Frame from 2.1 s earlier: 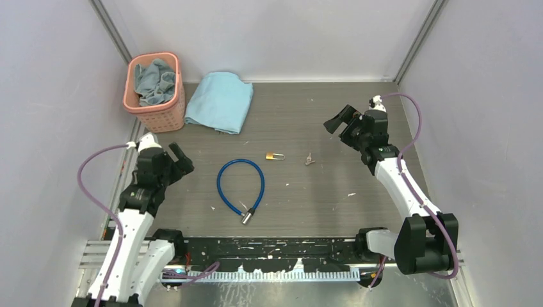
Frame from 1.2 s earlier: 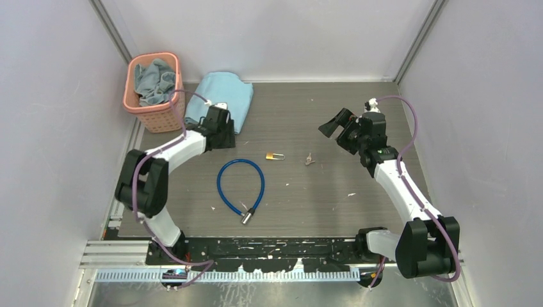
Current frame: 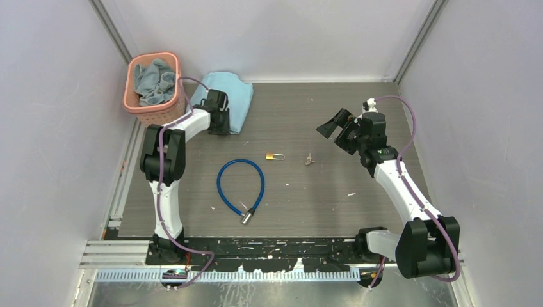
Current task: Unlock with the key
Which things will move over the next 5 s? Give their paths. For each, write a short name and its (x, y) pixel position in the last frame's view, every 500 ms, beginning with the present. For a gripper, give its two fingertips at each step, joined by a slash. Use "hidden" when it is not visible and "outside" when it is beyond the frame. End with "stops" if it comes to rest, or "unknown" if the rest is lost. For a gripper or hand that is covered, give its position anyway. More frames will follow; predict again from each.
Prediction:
small silver key: hidden hidden hidden (223, 147) (225, 155) (225, 157) hidden hidden hidden hidden (264, 146)
robot's left gripper: (219, 133)/(227, 133) (221, 132)/(228, 131) (223, 132)/(225, 132) (221, 148)/(224, 148) (215, 147)/(228, 146) (220, 157)/(230, 156) (225, 157)/(228, 157) (235, 157)/(237, 157) (247, 151)/(249, 151) (262, 144)/(263, 145) (263, 142)/(263, 142)
robot's right gripper: (318, 129)/(335, 140) (317, 129)/(334, 140) (317, 129)/(333, 140) (316, 128)/(332, 140) (315, 129)/(331, 140) (314, 129)/(330, 140) (312, 131)/(328, 142) (303, 134)/(320, 144) (285, 137)/(300, 142) (274, 149)/(279, 147) (267, 156)/(268, 151)

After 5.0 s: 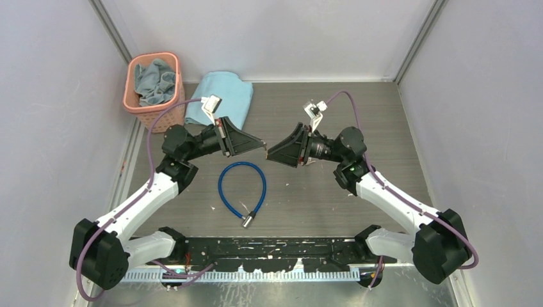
small silver key: (264, 146) (264, 146) (265, 148) (264, 150) (265, 154) (267, 159) hidden (274, 181) (272, 183) (269, 189) (267, 193)
robot's left gripper: (263, 142)/(263, 142) (262, 142)/(262, 142) (262, 144)/(262, 144) (261, 145)/(261, 145) (260, 146)/(260, 146) (257, 154)/(258, 156) (238, 166)/(246, 172) (250, 178)/(256, 183) (267, 186)/(267, 194) stops
robot's right gripper: (267, 156)/(268, 151) (264, 157)/(263, 149) (265, 156)/(265, 150) (265, 154)/(265, 151) (265, 152)/(265, 151) (266, 157)/(266, 157) (282, 160)/(283, 160) (284, 177)/(284, 177) (275, 183)/(275, 183) (273, 189)/(273, 189) (270, 194)/(270, 194)

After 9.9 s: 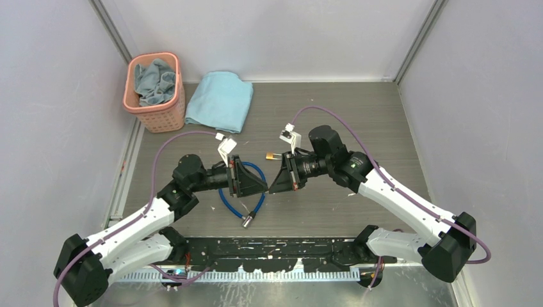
small silver key: (268, 192) (268, 192) (267, 193) (264, 192) (257, 190) (240, 194) (232, 194) stops
brass padlock: (275, 156) (275, 156) (275, 156) (275, 156) (275, 156) (275, 156) (275, 156) (276, 158) (286, 182) (292, 196) (294, 199)
robot's left gripper: (267, 185)/(268, 187) (267, 187)/(268, 190) (267, 189)/(268, 190) (267, 190)/(267, 191) (256, 186)/(256, 187) (236, 191)/(237, 191) (228, 193)/(229, 193) (226, 193)/(227, 193) (227, 193)/(228, 194) stops
robot's right gripper: (269, 191)/(270, 191) (269, 191)/(269, 191) (269, 191)/(269, 191) (268, 192)/(270, 191) (270, 172)/(289, 167) (276, 165)/(299, 166) (261, 158)/(279, 156) (266, 158)/(274, 157) (276, 177)/(283, 175) (283, 197)/(306, 190) (275, 211)/(298, 216)

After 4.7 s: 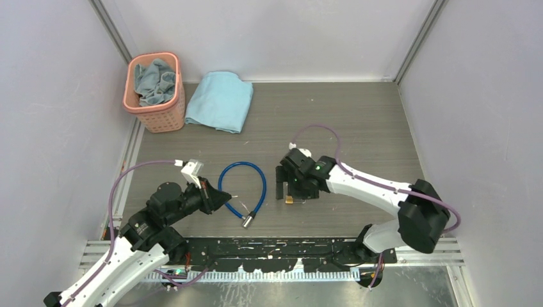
robot's right gripper: (278, 198)/(302, 198) (271, 207)/(292, 214) (277, 191)/(297, 198) (283, 194)/(302, 199) (282, 193)/(298, 196) (285, 196)/(298, 200) (285, 197)/(297, 202) (285, 198)/(296, 203) stops

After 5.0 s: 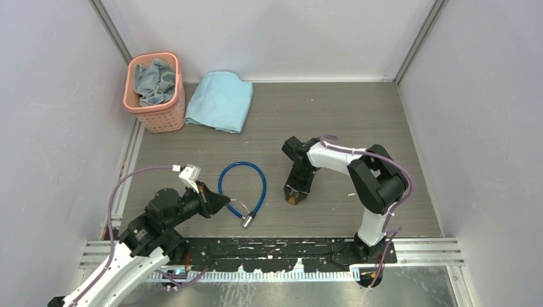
small silver key: (232, 199) (229, 195) (231, 190) (238, 184) (247, 177) (252, 167) (251, 163) (254, 162) stops
brass padlock: (294, 196) (289, 185) (286, 174) (283, 164) (280, 158) (271, 163) (269, 161) stops
robot's left gripper: (229, 198)/(229, 198) (226, 195)/(227, 195) (226, 188)/(227, 189) (235, 182)/(236, 182) (243, 176)/(244, 176) (249, 165)/(249, 165) (244, 162)/(245, 162) (250, 162)/(251, 162) stops
robot's right gripper: (289, 199)/(297, 202) (285, 186)/(292, 189) (280, 175)/(287, 180) (279, 161)/(284, 167) (275, 153)/(279, 160) (263, 156)/(267, 164) stops

